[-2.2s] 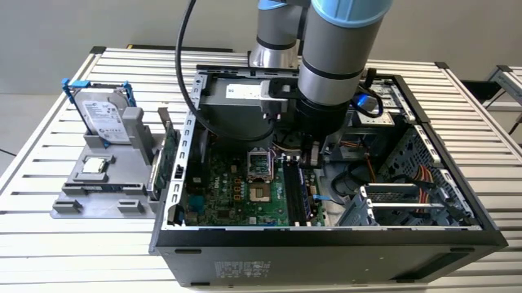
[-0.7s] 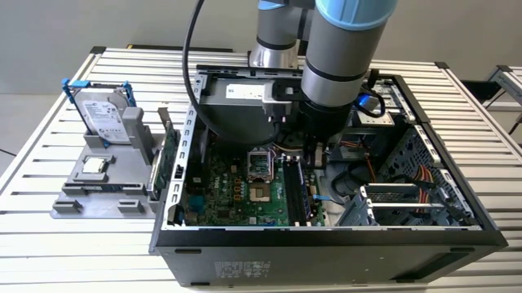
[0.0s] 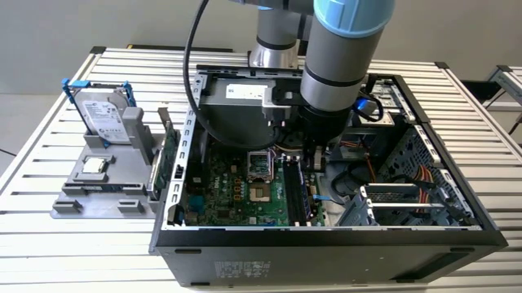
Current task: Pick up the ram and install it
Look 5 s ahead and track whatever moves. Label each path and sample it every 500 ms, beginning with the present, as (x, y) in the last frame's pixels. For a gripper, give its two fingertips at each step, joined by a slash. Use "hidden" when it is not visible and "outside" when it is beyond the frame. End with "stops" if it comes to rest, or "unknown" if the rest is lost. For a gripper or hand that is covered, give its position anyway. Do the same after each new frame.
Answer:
gripper: (307, 169)/(307, 169) (306, 171)/(306, 171) (305, 174)/(305, 174) (304, 177)/(304, 177) (305, 175)/(305, 175) (307, 168)/(307, 168) (309, 161)/(309, 161) (311, 155)/(311, 155) stops

